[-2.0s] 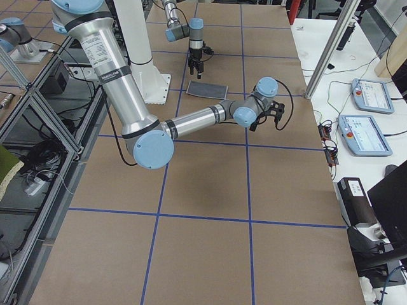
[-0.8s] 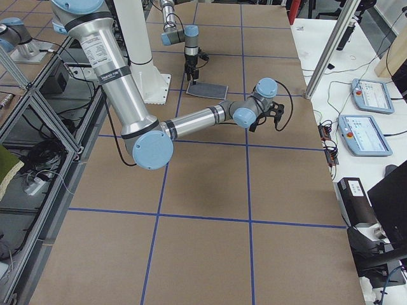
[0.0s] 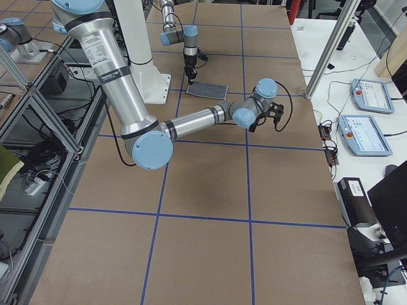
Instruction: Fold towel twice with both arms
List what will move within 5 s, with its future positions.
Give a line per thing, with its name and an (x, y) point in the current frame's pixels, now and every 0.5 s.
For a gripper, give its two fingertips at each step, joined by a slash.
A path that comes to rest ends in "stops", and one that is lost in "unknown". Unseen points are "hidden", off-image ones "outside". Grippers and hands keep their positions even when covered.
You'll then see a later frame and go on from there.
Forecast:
grey towel with pink underside: (207, 90) (206, 90) (207, 90) (210, 90) (213, 91) (216, 90) (219, 90) (221, 90) stops
robot's left gripper: (190, 83)/(191, 84) (190, 83)/(190, 83) (192, 80)/(192, 80) (205, 82)/(205, 82) (215, 84)/(216, 84) (220, 83)/(220, 83) (225, 82)/(225, 82) (228, 83)/(228, 83) (230, 86)/(230, 86) (230, 85)/(234, 85) (228, 82)/(239, 83)
robot's right gripper: (256, 114)/(252, 129) (256, 115)/(251, 130) (254, 116)/(249, 131) (252, 117)/(248, 131) (252, 117)/(247, 131) (251, 118)/(247, 132) (252, 118)/(247, 133) (251, 119)/(247, 134) stops

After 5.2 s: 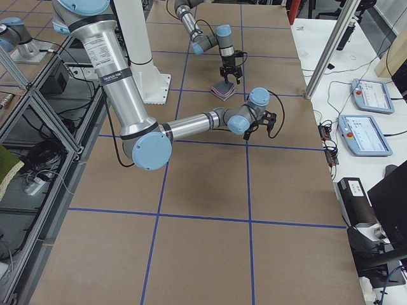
robot's left gripper: (228, 82)/(238, 83) (229, 86)/(240, 87) (233, 87)/(244, 88) (239, 85)/(250, 85) (252, 71)/(263, 72) (256, 46)/(263, 51) (251, 19)/(252, 28) (245, 6)/(245, 12) outside/(236, 1) outside/(230, 4) outside
robot's right gripper: (251, 123)/(246, 137) (251, 125)/(247, 139) (252, 123)/(247, 137) (255, 120)/(250, 134) (262, 119)/(258, 135) (271, 135)/(269, 151) (273, 161)/(273, 179) (268, 180)/(266, 201) (256, 190)/(254, 212) (248, 176)/(245, 198) (233, 182)/(232, 204)

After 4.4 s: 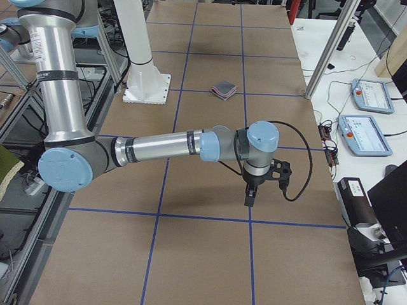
robot's left gripper: outside/(232, 4) outside outside outside outside outside outside outside outside stops
robot's right gripper: (252, 182)/(249, 204) (236, 179)/(235, 201) (231, 183)/(229, 206) (230, 183)/(228, 206) (225, 194)/(223, 217) (232, 200)/(231, 223) (232, 185)/(229, 207) (229, 186)/(226, 208) stops

